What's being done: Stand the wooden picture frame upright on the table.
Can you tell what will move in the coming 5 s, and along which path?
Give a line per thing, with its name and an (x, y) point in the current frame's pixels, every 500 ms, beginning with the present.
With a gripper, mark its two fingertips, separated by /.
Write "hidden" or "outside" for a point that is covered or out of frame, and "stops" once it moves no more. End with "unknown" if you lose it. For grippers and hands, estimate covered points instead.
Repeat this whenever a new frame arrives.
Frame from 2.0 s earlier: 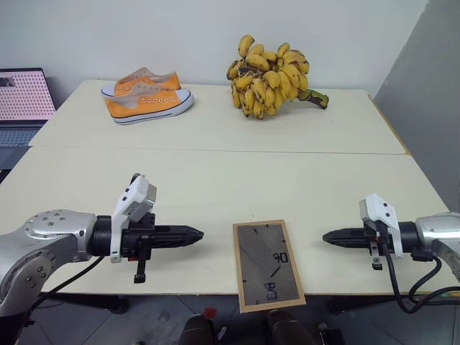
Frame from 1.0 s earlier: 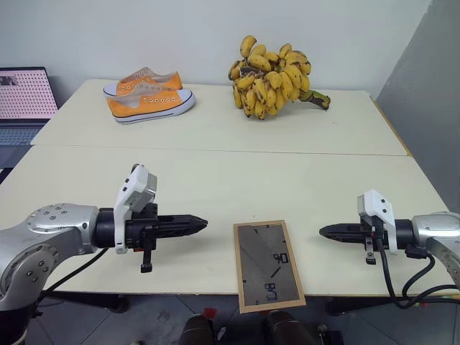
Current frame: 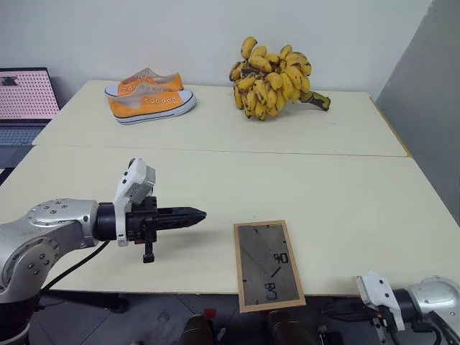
wooden picture frame: (268, 265) (266, 265) (264, 265) (264, 265) (264, 265) (262, 259) (257, 249) (254, 248) (249, 238) (239, 229) (238, 229)
left gripper: (207, 213)/(206, 216) (206, 209)/(205, 212) (206, 203)/(205, 206) (206, 200)/(205, 203) (208, 197)/(207, 200) (208, 195)/(208, 198) (208, 193)/(208, 196) (200, 209)/(199, 212) (189, 227)/(188, 230) (187, 216)/(186, 219) (189, 217)/(188, 220)
right gripper: (322, 310)/(323, 313) (310, 307)/(311, 310) (300, 295)/(300, 298) (300, 314)/(301, 316) (304, 317)/(305, 319) (297, 304)/(298, 306) (283, 282)/(284, 285) (285, 285)/(285, 287) (263, 271)/(264, 273) (245, 247)/(245, 249) (267, 261)/(267, 263)

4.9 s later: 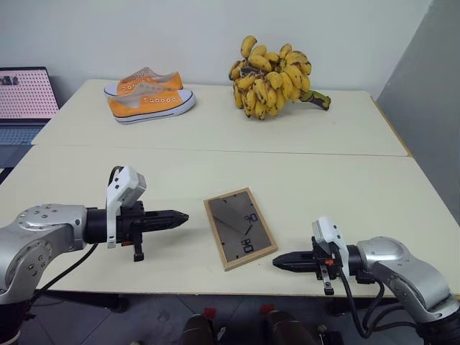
wooden picture frame: (239, 229) (237, 228) (228, 206) (234, 197) (239, 196) (241, 196) (239, 196) (236, 196) (234, 196) (234, 196) (230, 192)
left gripper: (189, 216)/(188, 218) (187, 221)/(187, 224) (185, 218)/(185, 220) (185, 194)/(184, 196) (207, 185)/(207, 187) (216, 181)/(216, 183) (218, 181)/(217, 183) (203, 193)/(201, 195) (203, 198)/(198, 201) (212, 198)/(207, 202) (219, 196)/(216, 200)
right gripper: (272, 261)/(272, 263) (247, 261)/(247, 264) (227, 237)/(227, 239) (267, 228)/(267, 230) (258, 211)/(258, 214) (267, 201)/(267, 203) (266, 204)/(266, 206) (272, 205)/(272, 207) (277, 202)/(277, 204) (271, 201)/(270, 203) (255, 195)/(254, 197)

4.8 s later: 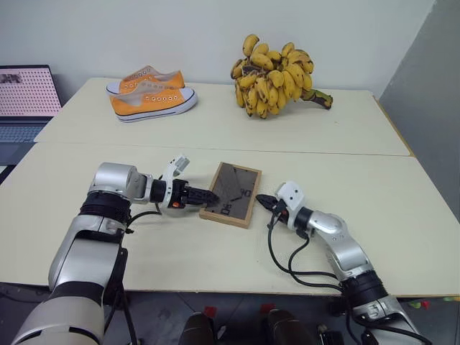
wooden picture frame: (231, 194) (229, 189) (226, 184) (223, 156) (225, 126) (234, 121) (240, 117) (245, 114) (244, 117) (245, 129) (250, 144)
left gripper: (219, 198)/(216, 202) (220, 193)/(217, 197) (220, 188)/(217, 192) (218, 165)/(215, 169) (220, 142)/(217, 146) (229, 139)/(226, 143) (235, 135)/(231, 140) (239, 132)/(235, 136) (237, 134)/(233, 138) (237, 144)/(234, 148) (242, 156)/(238, 159)
right gripper: (256, 196)/(255, 198) (253, 194)/(252, 196) (250, 192)/(250, 194) (276, 167)/(275, 169) (292, 117)/(286, 123) (272, 93)/(262, 100) (264, 98)/(256, 103) (262, 104)/(257, 107) (303, 119)/(291, 131) (313, 129)/(301, 145) (292, 131)/(285, 145)

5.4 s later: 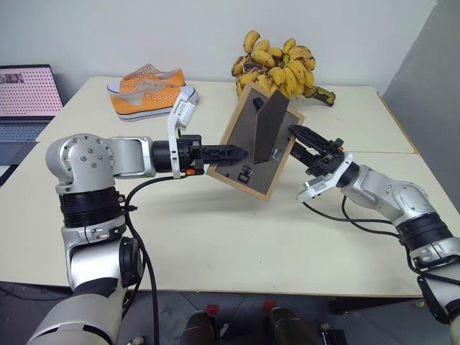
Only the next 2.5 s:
wooden picture frame: (256, 142) (260, 140) (253, 138) (243, 136) (235, 140) (232, 165)
left gripper: (248, 153)/(244, 157) (251, 152)/(247, 156) (222, 167)/(225, 176) (186, 187)/(198, 201) (158, 199)/(177, 217) (148, 187)/(169, 203)
right gripper: (288, 127)/(284, 142) (282, 119)/(283, 130) (273, 128)/(270, 139) (260, 140)/(254, 151) (248, 157)/(237, 167) (238, 182)/(229, 190)

